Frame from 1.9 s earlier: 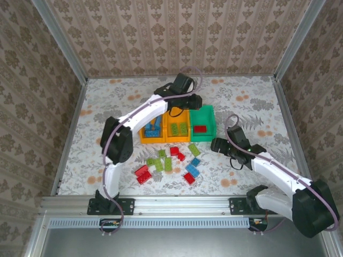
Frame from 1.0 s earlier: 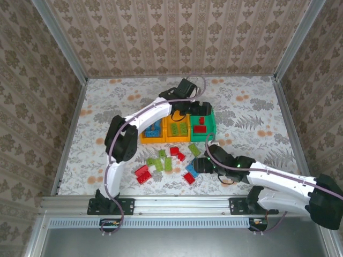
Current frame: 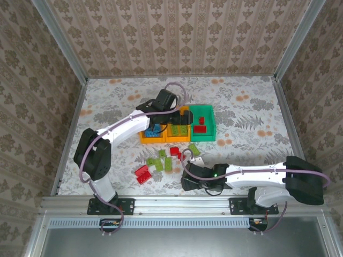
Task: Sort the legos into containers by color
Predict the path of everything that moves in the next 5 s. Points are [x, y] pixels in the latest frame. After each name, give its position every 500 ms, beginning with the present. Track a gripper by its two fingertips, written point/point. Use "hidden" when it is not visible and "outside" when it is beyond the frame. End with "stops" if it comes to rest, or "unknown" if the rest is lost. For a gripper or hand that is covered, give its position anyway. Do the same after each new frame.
long red brick: [144, 177] [144, 177] [144, 177] [144, 177] [144, 177] [144, 177] [144, 177] [144, 177] [144, 177] [145, 179] [150, 186]
long red brick: [141, 170] [141, 170] [141, 170] [141, 170] [141, 170] [141, 170] hidden hidden hidden [139, 173] [130, 180]
robot's left gripper: [173, 120]/[190, 119] [167, 120]/[184, 119] [160, 121]/[177, 119] [150, 128]/[167, 126] [138, 144]/[156, 142] [129, 161]/[148, 157] [130, 173]/[149, 168] [132, 171]/[149, 167] [135, 170]/[147, 166] [134, 170]/[145, 166] [129, 168]/[142, 164]
robot's right gripper: [186, 182]/[200, 178] [182, 182]/[193, 177] [182, 180]/[188, 178] [190, 153]/[195, 152] [200, 121]/[206, 121] [196, 123]/[205, 122] [192, 116]/[206, 115] [191, 119]/[206, 118] stops

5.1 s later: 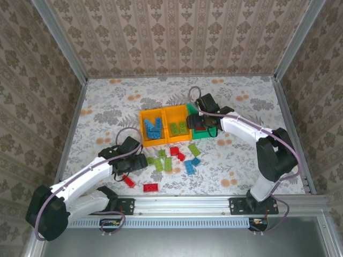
long red brick: [151, 187] [151, 187] [150, 187] [150, 186] [150, 177] [158, 153] hidden hidden hidden [197, 115] [197, 115]
long red brick: [128, 181] [128, 181] [128, 181] [128, 181] [128, 181] [128, 181] [128, 181] [128, 181] [129, 181] [130, 181] [136, 171]
robot's left gripper: [126, 168]/[142, 163] [112, 161]/[129, 151] [111, 161]/[127, 150] [112, 161]/[127, 150] [112, 162]/[127, 150] [111, 163]/[126, 152] [114, 169]/[131, 159] [116, 177]/[134, 167] [121, 184]/[137, 174] [128, 181]/[136, 176] [130, 180]/[134, 178]
robot's right gripper: [190, 123]/[205, 121] [162, 163]/[168, 147] [152, 190]/[154, 173] [150, 190]/[151, 176] [148, 186]/[149, 179] [169, 135]/[173, 131] [196, 113]/[201, 112] [196, 114]/[203, 112] [193, 113]/[204, 111] [196, 110]/[209, 109] [202, 113]/[215, 112]

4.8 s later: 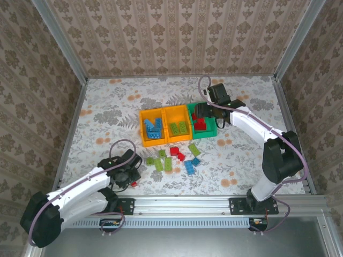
long red brick: [131, 181] [145, 156] hidden [200, 115] [201, 121] [202, 127] stops
long blue brick: [189, 167] [189, 167] [189, 167] [189, 167] [189, 167] [189, 167] hidden hidden hidden hidden [156, 126]
robot's left gripper: [129, 181]/[136, 177] [134, 172]/[138, 170] [175, 119]/[179, 118] [202, 106]/[206, 106] [195, 111]/[209, 110] [186, 113]/[202, 113] [174, 118]/[190, 119] [163, 119]/[180, 119] [150, 121]/[168, 120] [132, 134]/[151, 131] [130, 150]/[148, 145]
robot's right gripper: [198, 110]/[212, 109] [207, 116]/[221, 115] [217, 130]/[231, 131] [217, 139]/[231, 141] [212, 142]/[225, 142] [197, 157]/[208, 153] [188, 168]/[200, 164] [183, 170]/[194, 166] [185, 168]/[190, 166] [169, 134]/[174, 133] [153, 118]/[158, 117]

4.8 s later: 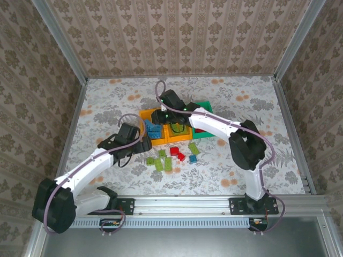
small green brick: [150, 161] hidden hidden hidden hidden hidden [178, 125] hidden hidden [178, 125] hidden
robot's left gripper: [129, 147]/[147, 143] [135, 158]/[153, 153] [141, 163]/[155, 159] [144, 162]/[151, 160] [150, 149]/[156, 147] [174, 118]/[179, 117] [174, 118]/[186, 117] [169, 119]/[186, 117] [163, 123]/[181, 121] [151, 128]/[169, 126] [145, 143]/[163, 140]
robot's right gripper: [154, 119]/[159, 118] [150, 117]/[159, 117] [151, 117]/[162, 117] [154, 112]/[165, 112] [171, 122]/[183, 121] [192, 145]/[205, 143] [193, 151]/[205, 149] [187, 150]/[199, 147] [191, 150]/[199, 147] [189, 139]/[194, 138] [170, 121]/[175, 120]

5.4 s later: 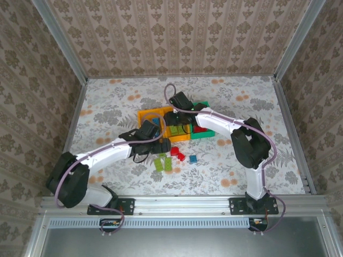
small green brick: [162, 153] [162, 153] [162, 153] [162, 154] [166, 145] hidden hidden [174, 123] hidden hidden [174, 123]
robot's left gripper: [149, 149]/[167, 146] [151, 152]/[166, 150] [156, 151]/[166, 150] [159, 152]/[164, 152] [162, 143]/[167, 143] [168, 117]/[174, 117] [169, 117]/[179, 116] [163, 121]/[180, 120] [157, 126]/[174, 124] [152, 128]/[170, 127] [150, 131]/[168, 130]
robot's right gripper: [167, 120]/[176, 120] [168, 120]/[179, 119] [172, 120]/[183, 119] [175, 119]/[186, 118] [181, 120]/[192, 120] [191, 139]/[202, 137] [189, 152]/[199, 148] [181, 160]/[191, 154] [178, 162]/[186, 156] [180, 156]/[183, 153] [200, 124]/[204, 123]

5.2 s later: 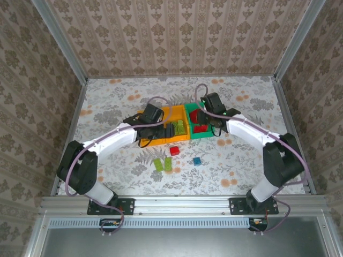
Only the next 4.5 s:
red square brick: [174, 151] [174, 151] [174, 151] [175, 151] [179, 149] [185, 142] [193, 129] [196, 124] stops
robot's left gripper: [152, 133]/[170, 132] [161, 145]/[179, 147] [164, 148]/[182, 149] [169, 150]/[180, 151] [173, 148]/[181, 149] [181, 141]/[188, 142] [191, 124]/[198, 125] [192, 120]/[199, 121] [190, 119]/[206, 119] [182, 120]/[200, 121]
robot's right gripper: [200, 117]/[204, 117] [196, 117]/[207, 117] [198, 115]/[210, 115] [201, 116]/[214, 117] [210, 117]/[223, 118] [213, 120]/[227, 122] [218, 129]/[231, 131] [220, 139]/[233, 142] [211, 145]/[224, 146] [195, 163]/[207, 160]

